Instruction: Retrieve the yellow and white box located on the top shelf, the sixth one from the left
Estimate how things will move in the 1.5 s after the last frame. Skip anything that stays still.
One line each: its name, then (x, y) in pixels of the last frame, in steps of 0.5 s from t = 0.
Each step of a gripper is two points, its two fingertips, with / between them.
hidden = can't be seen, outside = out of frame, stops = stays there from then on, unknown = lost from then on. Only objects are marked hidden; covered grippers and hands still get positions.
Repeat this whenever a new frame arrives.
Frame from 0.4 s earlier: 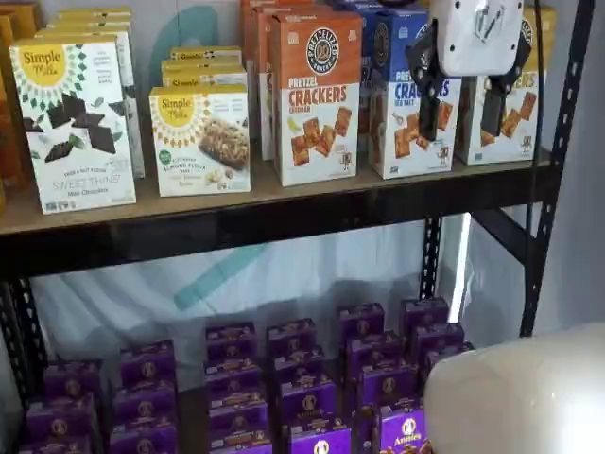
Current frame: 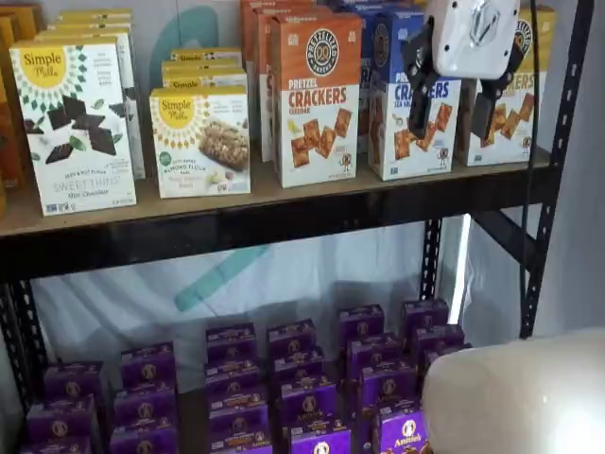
robot gripper: (417, 137)/(480, 138) (435, 133)/(493, 127) (458, 117)/(514, 108) (479, 94)/(532, 84)

